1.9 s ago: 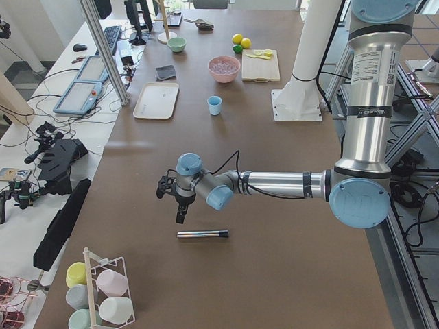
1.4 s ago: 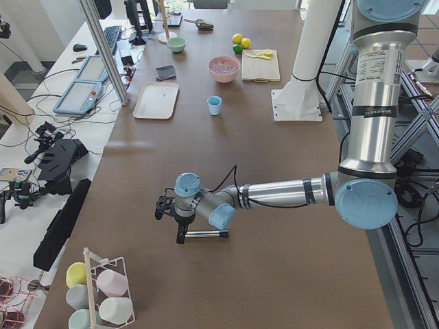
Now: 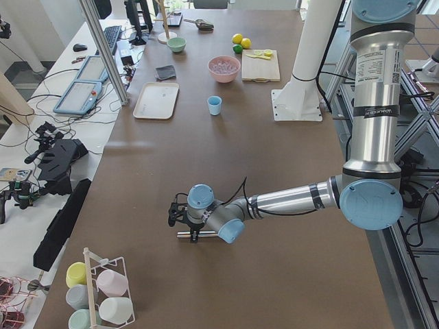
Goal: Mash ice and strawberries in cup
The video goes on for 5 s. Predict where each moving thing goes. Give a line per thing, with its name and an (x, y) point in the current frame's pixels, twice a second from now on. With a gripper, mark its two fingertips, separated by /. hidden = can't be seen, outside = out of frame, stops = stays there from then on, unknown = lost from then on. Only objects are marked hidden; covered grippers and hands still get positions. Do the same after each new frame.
steel muddler with black tip: (203, 234) (203, 232) (192, 207) (186, 162) (184, 102) (192, 73) (202, 66) (203, 72) (203, 77) (206, 83) (208, 84)
robot's left gripper: (194, 239)/(196, 225) (195, 235)/(196, 229) (187, 217)/(189, 211) (169, 162)/(172, 157) (171, 95)/(175, 91) (183, 65)/(188, 62) (196, 62)/(201, 59) (192, 69)/(196, 66) (196, 74)/(200, 72) (204, 82)/(208, 80) (204, 77)/(208, 74)

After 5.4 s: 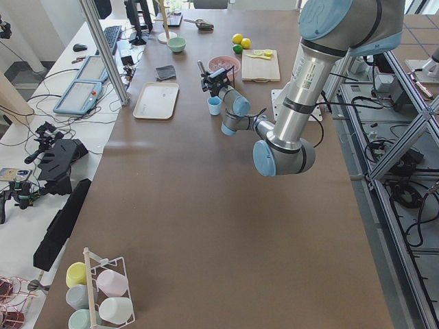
steel muddler with black tip: (207, 80) (201, 88) (195, 96) hidden hidden (197, 219) stops
robot's left gripper: (203, 79)/(207, 76) (203, 77)/(207, 75) (191, 74)/(195, 71) (183, 121)/(186, 116) (190, 191)/(191, 185) (189, 220)/(191, 214) (181, 224)/(186, 206) (171, 216)/(180, 194) (171, 204)/(181, 182) (180, 222)/(187, 199) (177, 227)/(185, 203)

